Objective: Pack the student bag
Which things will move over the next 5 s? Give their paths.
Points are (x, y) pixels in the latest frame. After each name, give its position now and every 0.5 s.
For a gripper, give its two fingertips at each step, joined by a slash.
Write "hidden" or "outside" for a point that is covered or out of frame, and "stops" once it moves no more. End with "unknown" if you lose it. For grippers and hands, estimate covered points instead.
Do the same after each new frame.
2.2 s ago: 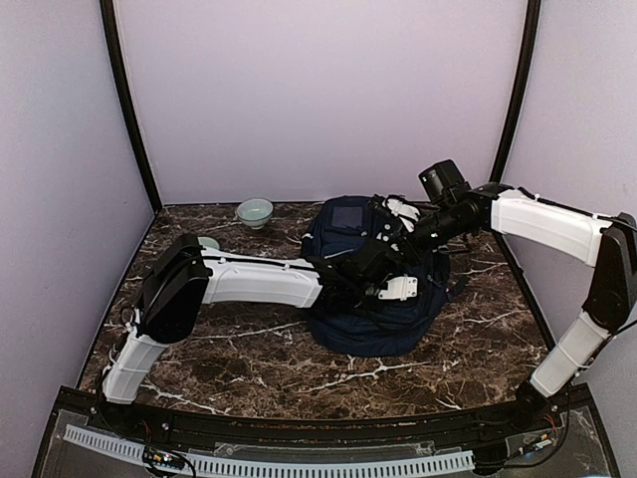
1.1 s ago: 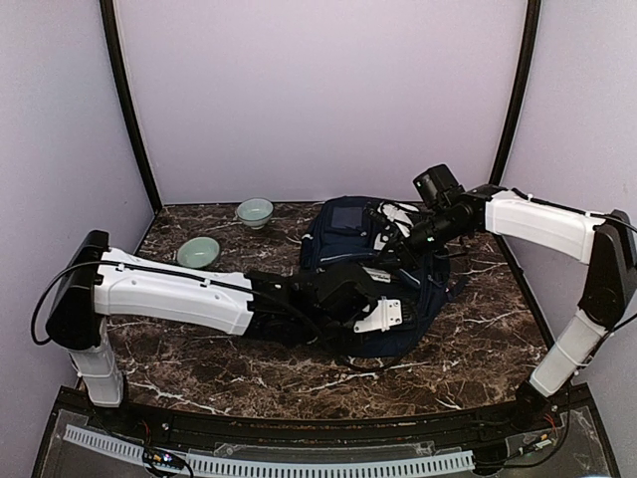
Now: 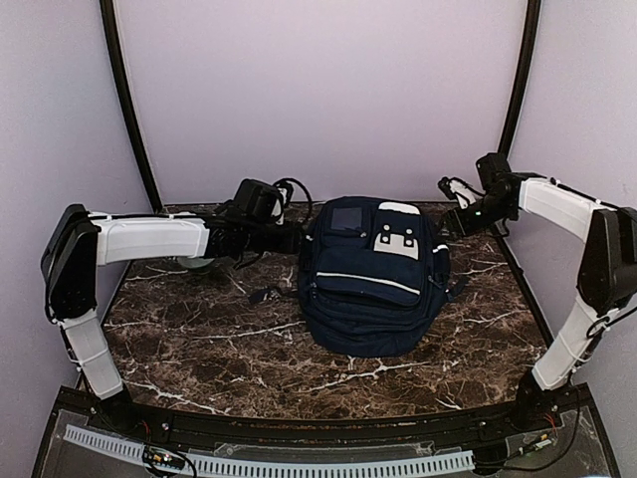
navy blue backpack: (374, 276) (374, 276) (370, 274) (369, 274) (369, 274) (369, 274) (369, 274) (374, 272) (381, 270) stops
robot's left gripper: (289, 236)/(307, 238) (293, 272)/(305, 272) (313, 297)/(323, 301) (300, 311)/(310, 321) (320, 305)/(328, 318) (322, 308)/(328, 319) (331, 316)/(332, 318) (366, 320)/(367, 323) (404, 321)/(405, 323) (436, 314)/(444, 330) (398, 313)/(403, 330)
robot's right gripper: (434, 235)/(450, 231) (425, 255)/(439, 253) (410, 243)/(423, 242) (405, 208)/(417, 204) (352, 259)/(355, 257) (352, 280)/(354, 279) (351, 282)/(352, 281) (351, 283)/(352, 282) (358, 278)/(360, 277) (433, 227)/(438, 224) (444, 293)/(447, 288)

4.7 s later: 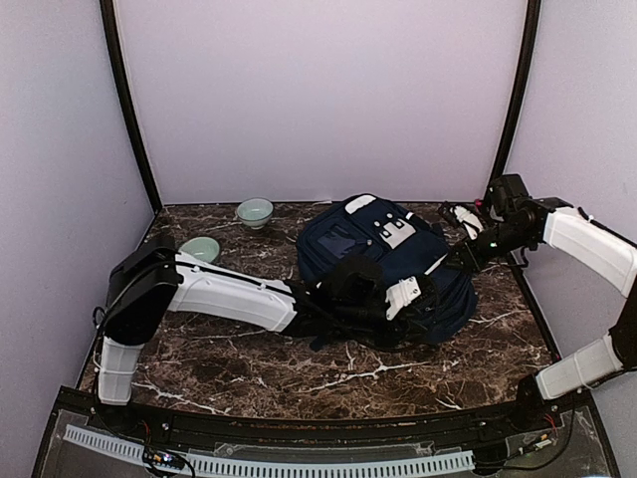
navy blue backpack: (385, 269) (385, 269) (385, 269) (385, 269) (385, 269) (385, 269) (385, 269) (383, 274) (363, 289) (350, 296) (348, 297)
robot's left gripper: (420, 316)/(426, 334) (390, 303)/(396, 319) (392, 296)/(397, 312) (392, 297)/(397, 313) (394, 293)/(400, 311) (405, 299)/(407, 320) (414, 301)/(414, 307) (408, 306)/(408, 310) (369, 320)/(369, 325) (309, 326)/(318, 363) (354, 322)/(363, 346)
robot's right gripper: (442, 264)/(447, 260) (441, 301)/(444, 294) (439, 309)/(441, 299) (436, 315)/(438, 304) (434, 314)/(435, 311) (439, 309)/(439, 308) (440, 308)/(440, 307) (452, 301)/(452, 300) (450, 304)/(450, 303) (409, 321)/(409, 320) (409, 320)/(409, 319)

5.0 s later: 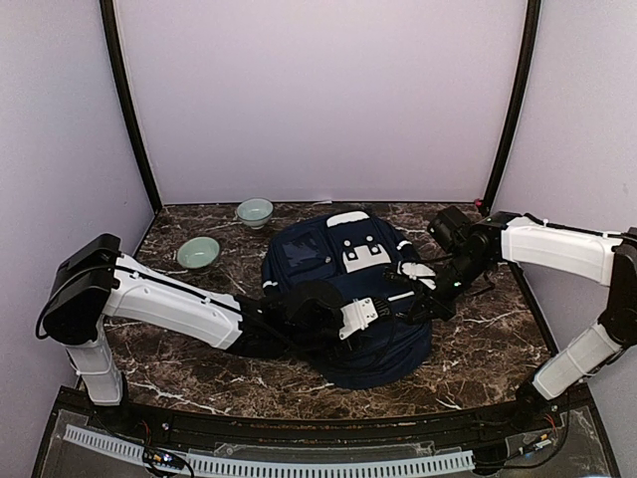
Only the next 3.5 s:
robot's left gripper: (361, 319)/(369, 339) (370, 324)/(371, 326) (363, 334)/(364, 336) (360, 330)/(361, 333) (352, 328)/(357, 345) (329, 302)/(342, 330) (212, 189)/(255, 205) (181, 198)/(224, 203)
robot's right gripper: (409, 320)/(409, 320) (420, 319)/(420, 318) (431, 309)/(432, 308) (423, 295)/(423, 295) (423, 278)/(427, 271) (438, 238)/(450, 228) (456, 169)/(491, 162) (460, 154)/(496, 152)

